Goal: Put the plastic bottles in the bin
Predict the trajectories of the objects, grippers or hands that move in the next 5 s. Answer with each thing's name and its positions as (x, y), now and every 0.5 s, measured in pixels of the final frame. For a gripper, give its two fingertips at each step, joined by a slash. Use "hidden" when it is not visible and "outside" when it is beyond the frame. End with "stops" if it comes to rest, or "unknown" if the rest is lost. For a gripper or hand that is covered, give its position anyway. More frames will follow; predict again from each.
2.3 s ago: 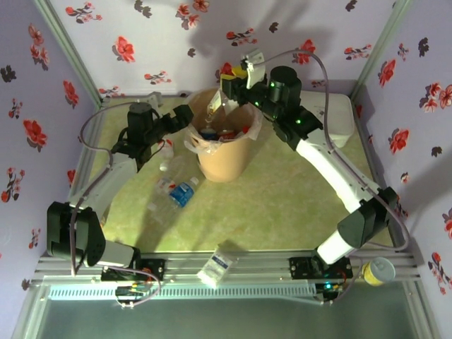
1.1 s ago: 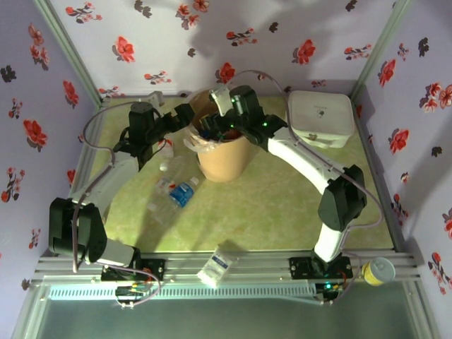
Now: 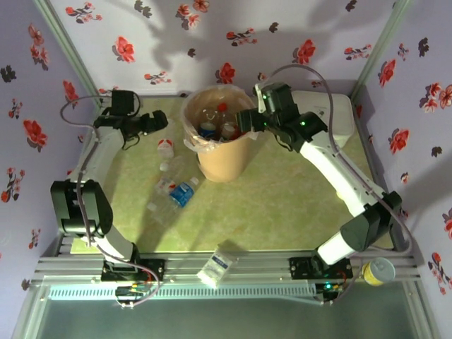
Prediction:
white-capped bottle with red and white label: (166, 143) (166, 143) (166, 142) (164, 138) (157, 116) (164, 72) (211, 84) (208, 110) (207, 126) stops
robot's left gripper: (140, 130)/(162, 121) (151, 129)/(171, 123) (157, 130)/(176, 127) (162, 129)/(173, 127) (147, 99)/(160, 96) (153, 49)/(166, 48) (209, 67)/(221, 71) (211, 78)/(229, 86) (202, 73)/(220, 79) (202, 89)/(206, 90) (202, 114)/(208, 117)
robot's right gripper: (243, 117)/(267, 112) (252, 128)/(276, 126) (258, 130)/(281, 129) (268, 122)/(290, 125) (269, 120)/(290, 124) (269, 119)/(289, 124) (266, 120)/(287, 125) (265, 120)/(285, 125) (262, 118)/(281, 123) stops

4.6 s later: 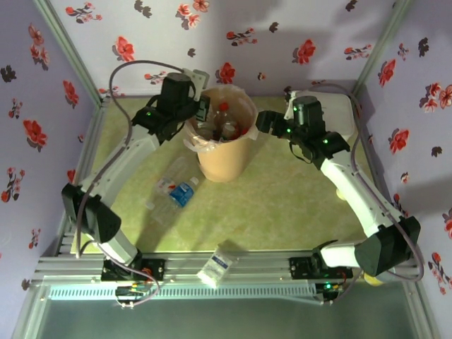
clear bottle with white and red label: (168, 182) (168, 182) (168, 182) (168, 182) (168, 182) (167, 182) (167, 182) (166, 182) (163, 175) (155, 157) (155, 111)
robot's left gripper: (204, 99)/(207, 99) (201, 109)/(213, 115) (162, 76)/(186, 85) (135, 148)/(157, 142) (163, 163)/(185, 161) (168, 164)/(190, 165) (166, 162)/(183, 164) (162, 156)/(182, 158) (165, 163)/(179, 165) (153, 136)/(167, 138) (138, 80)/(153, 80)
robot's right gripper: (261, 118)/(280, 122) (260, 118)/(279, 123) (260, 118)/(279, 123) (263, 125)/(283, 130) (272, 125)/(291, 131) stops

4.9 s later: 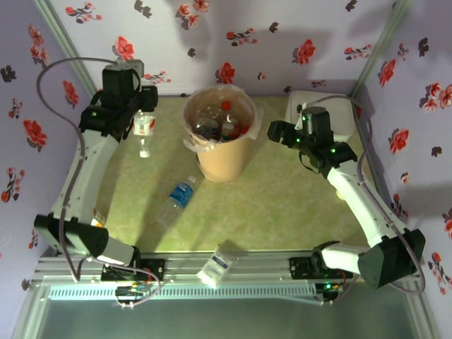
clear bottle with white and red label: (144, 119) (198, 76) (226, 97) (235, 105) (237, 113) (238, 118) (239, 119) (238, 121) stops
robot's left gripper: (136, 91)/(151, 91) (187, 53)/(201, 56) (222, 75)/(234, 80) (229, 92)/(241, 98) (231, 92)/(244, 98) (231, 82)/(252, 94) (243, 68)/(247, 69) (243, 111)/(243, 111) (241, 114)/(244, 115) (202, 77)/(223, 86) (139, 159)/(167, 157)

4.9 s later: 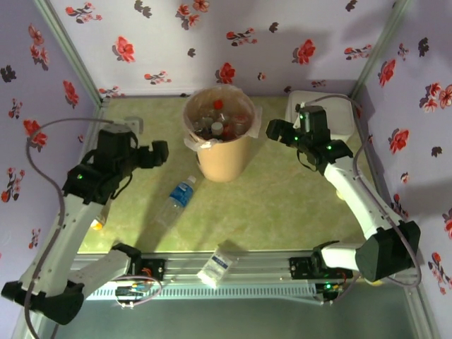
tan bin with plastic liner: (221, 133) (221, 133) (221, 133) (221, 133) (221, 133) (221, 133) (221, 133) (221, 133) (229, 125) stops
white-capped bottle with red and white label: (203, 128) (203, 128) (203, 128) (203, 128) (203, 128) (203, 128) (203, 128) hidden (213, 117) stops
clear bottle with white and red label: (237, 124) (237, 124) (237, 124) (237, 124) (237, 124) (237, 124) (237, 124) (237, 124) (244, 115) stops
clear bottle with blue label: (176, 201) (177, 201) (180, 201) (175, 195) (167, 156) (177, 133) (190, 132) (202, 117) (214, 87) (223, 83) (232, 85)
robot's left gripper: (135, 146)/(162, 145) (148, 206)/(174, 201) (165, 209)/(189, 208) (170, 203)/(186, 204) (147, 156)/(164, 155) (180, 138)/(195, 142) (188, 135)/(202, 141) (181, 124)/(204, 131) (159, 121)/(180, 115) (177, 107)/(198, 100) (182, 110)/(202, 104)
robot's right gripper: (272, 127)/(291, 133) (274, 128)/(294, 134) (273, 129)/(293, 135) (273, 125)/(292, 131) (246, 99)/(264, 103) (200, 100)/(218, 101) (184, 108)/(194, 108) (200, 92)/(207, 93) (221, 55)/(229, 57) (235, 52)/(246, 52) (235, 63)/(247, 60)

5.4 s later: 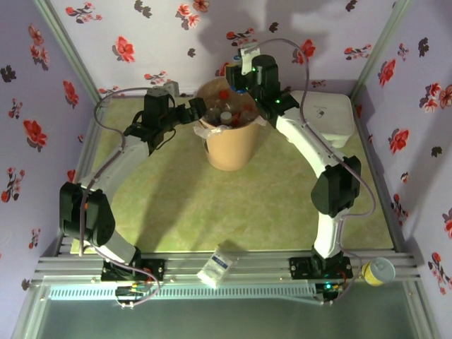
clear bottle with blue label: (239, 88) (242, 93) (242, 94) (241, 95) (240, 97) (240, 101) (241, 105) (236, 112) (231, 119) (228, 123) (226, 124)
robot's left gripper: (182, 110)/(202, 104) (182, 110)/(203, 104) (184, 111)/(205, 105) (185, 111)/(205, 105) (185, 111)/(205, 105) (185, 111)/(206, 106) (186, 112)/(207, 107) (186, 113)/(207, 107) (187, 115)/(207, 108) (187, 113)/(207, 107) (151, 88)/(165, 72)
robot's right gripper: (231, 67)/(243, 64) (234, 75)/(246, 73) (232, 77)/(244, 75) (230, 82)/(241, 81) (229, 80)/(240, 79) (228, 85)/(238, 83) (235, 87)/(246, 85) (230, 94)/(241, 92) (223, 117)/(232, 115) (218, 108)/(235, 104) (229, 87)/(249, 82)

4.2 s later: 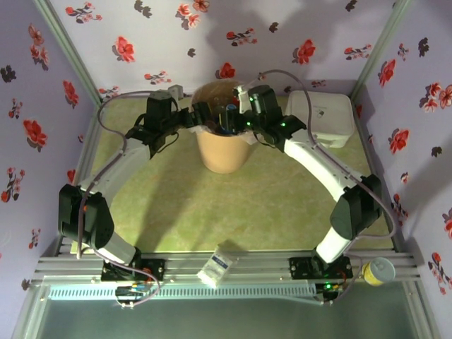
red-capped bottle with orange label: hidden hidden hidden hidden hidden hidden hidden hidden (157, 52) (174, 62) (197, 76)
robot's left gripper: (187, 115)/(207, 108) (182, 103)/(202, 96) (154, 97)/(158, 77) (182, 115)/(183, 94) (186, 125)/(186, 106) (188, 125)/(187, 109) (188, 121)/(187, 114) (167, 98)/(166, 91) (136, 52)/(138, 46) (135, 38)/(141, 33) (182, 54)/(190, 53)
robot's right gripper: (222, 118)/(232, 116) (221, 89)/(240, 84) (233, 97)/(253, 93) (242, 114)/(262, 112) (251, 114)/(271, 113) (255, 115)/(275, 114) (259, 114)/(279, 114) (260, 114)/(280, 114) (270, 105)/(289, 109) (260, 106)/(277, 113) (258, 105)/(273, 112)

